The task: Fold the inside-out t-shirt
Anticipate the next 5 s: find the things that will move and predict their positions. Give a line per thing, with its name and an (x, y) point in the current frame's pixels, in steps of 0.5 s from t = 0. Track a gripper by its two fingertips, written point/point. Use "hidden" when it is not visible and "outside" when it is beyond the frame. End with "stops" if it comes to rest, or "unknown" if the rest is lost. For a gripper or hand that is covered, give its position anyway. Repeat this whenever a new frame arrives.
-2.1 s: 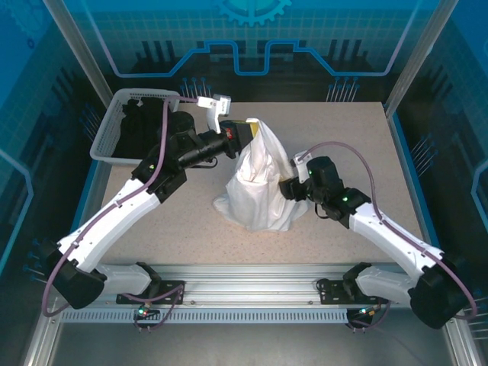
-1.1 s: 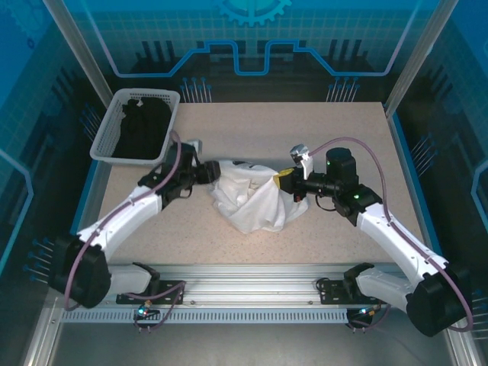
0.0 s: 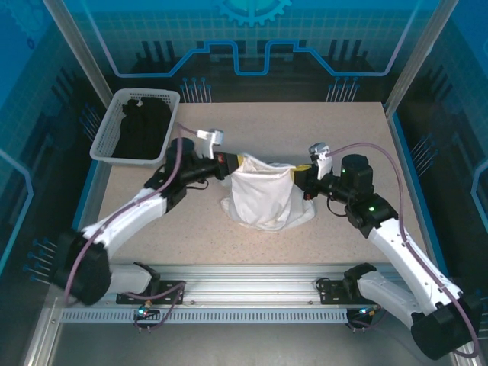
white t-shirt: (265, 194) (261, 203) (260, 204) (259, 204) (258, 205) (260, 205) (262, 201) (262, 199) (259, 206) stops
robot's left gripper: (243, 159)/(243, 159) (239, 152)/(239, 152) (240, 159)/(240, 159) (222, 159)/(223, 159) (211, 175)/(227, 183) (242, 183)/(249, 186) (251, 180)/(251, 181) (248, 180)/(248, 180) (219, 179)/(229, 179) (233, 188)/(240, 192) (248, 188)/(255, 191)
robot's right gripper: (292, 170)/(292, 170) (276, 180)/(288, 169) (251, 176)/(261, 164) (258, 155)/(258, 155) (250, 158)/(250, 158) (253, 158)/(253, 158) (269, 167)/(279, 160) (262, 187)/(263, 187) (258, 185)/(258, 185) stops

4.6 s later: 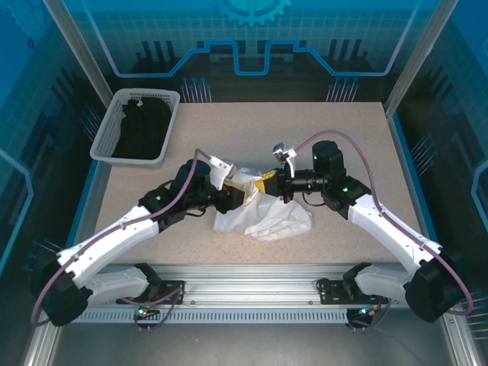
robot's left gripper: (238, 190)/(245, 194) (252, 189)/(255, 190) (246, 177)/(246, 177) (240, 173)/(240, 173) (240, 173)/(240, 173) (239, 172)/(239, 172) (222, 171)/(226, 172) (228, 191)/(239, 198) (236, 187)/(247, 193) (246, 190)/(246, 190) (246, 188)/(246, 188)
robot's right gripper: (257, 183)/(257, 183) (260, 183)/(260, 183) (272, 175)/(272, 175) (268, 187)/(275, 178) (252, 193)/(256, 183) (252, 188)/(252, 188) (247, 184)/(247, 184) (250, 181)/(250, 181) (260, 182)/(260, 182) (278, 176)/(283, 173) (265, 202)/(270, 191)

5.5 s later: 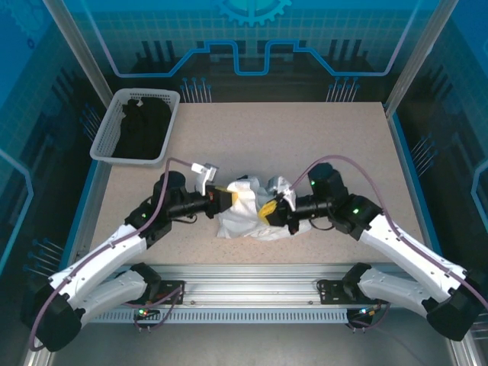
white t-shirt: (259, 212) (256, 219) (258, 219) (268, 140) (270, 183) (269, 184) (268, 186) (267, 190) stops
robot's left gripper: (235, 194)/(237, 195) (200, 208)/(217, 207) (230, 202)/(232, 202) (236, 128)/(237, 128) (216, 193)/(236, 193) (254, 192)/(267, 196) (237, 172)/(237, 172) (212, 181)/(228, 180) (249, 204)/(254, 204) (220, 173)/(220, 173) (228, 185)/(243, 192)
robot's right gripper: (260, 215)/(260, 215) (249, 236)/(251, 227) (261, 208)/(262, 207) (291, 132)/(293, 131) (285, 189)/(300, 185) (294, 182)/(298, 182) (273, 219)/(277, 216) (272, 184)/(284, 179) (271, 188)/(277, 186) (272, 168)/(272, 168) (265, 175)/(265, 175)

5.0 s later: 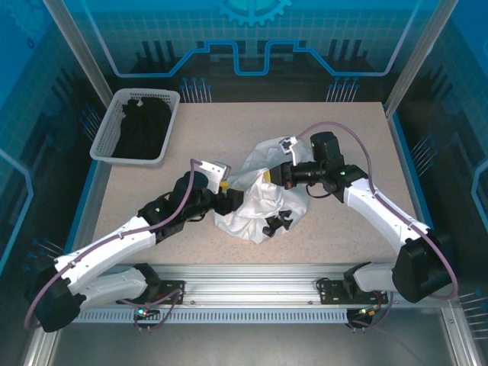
robot's left gripper: (228, 185)/(242, 192) (265, 191)/(265, 191) (261, 183)/(261, 183) (258, 184)/(258, 184) (237, 180)/(242, 182) (244, 192)/(252, 199) (257, 193)/(264, 199) (260, 192)/(260, 192) (249, 180)/(249, 180) (229, 167)/(229, 167) (211, 176)/(218, 176)
robot's right gripper: (265, 175)/(265, 175) (274, 173)/(275, 173) (280, 189)/(290, 183) (284, 195)/(284, 195) (270, 185)/(270, 185) (266, 184)/(266, 184) (269, 181)/(269, 181) (270, 180)/(270, 180) (274, 172)/(274, 172) (272, 173)/(272, 173) (248, 179)/(248, 179)

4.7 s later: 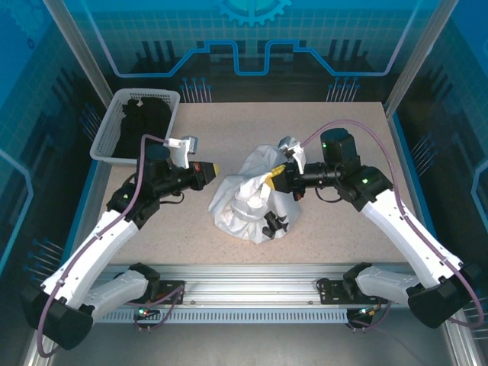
robot's left gripper: (217, 167)/(217, 167) (215, 187)/(228, 192) (229, 180)/(242, 186) (236, 177)/(236, 177) (237, 176)/(238, 176) (234, 176)/(235, 176) (264, 209)/(264, 209) (272, 223)/(280, 231) (271, 234)/(276, 250) (276, 216)/(280, 234) (286, 208)/(290, 224)
robot's right gripper: (266, 180)/(266, 179) (246, 177)/(246, 177) (248, 177)/(248, 177) (266, 171)/(266, 171) (261, 195)/(270, 188) (269, 182)/(269, 182) (294, 184)/(294, 184) (309, 215)/(310, 215) (295, 192)/(296, 192) (276, 176)/(276, 176) (276, 173)/(276, 173)

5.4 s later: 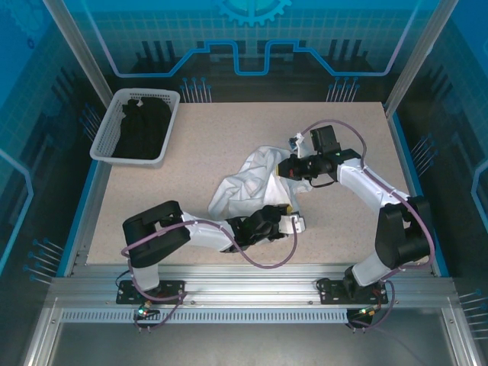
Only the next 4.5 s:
robot's left gripper: (290, 210)/(292, 217) (284, 210)/(284, 211) (256, 197)/(256, 197) (237, 183)/(237, 183) (235, 183)/(235, 183) (233, 186)/(239, 192) (238, 194)/(244, 200) (241, 194)/(243, 197) (231, 190)/(231, 190) (226, 190)/(226, 190)
robot's right gripper: (276, 173)/(276, 173) (276, 173)/(276, 173) (271, 167)/(276, 168) (251, 197)/(257, 184) (242, 194)/(242, 194) (245, 194)/(245, 194) (246, 196)/(246, 196) (247, 196)/(247, 196) (274, 166)/(287, 161) (269, 161)/(271, 160)

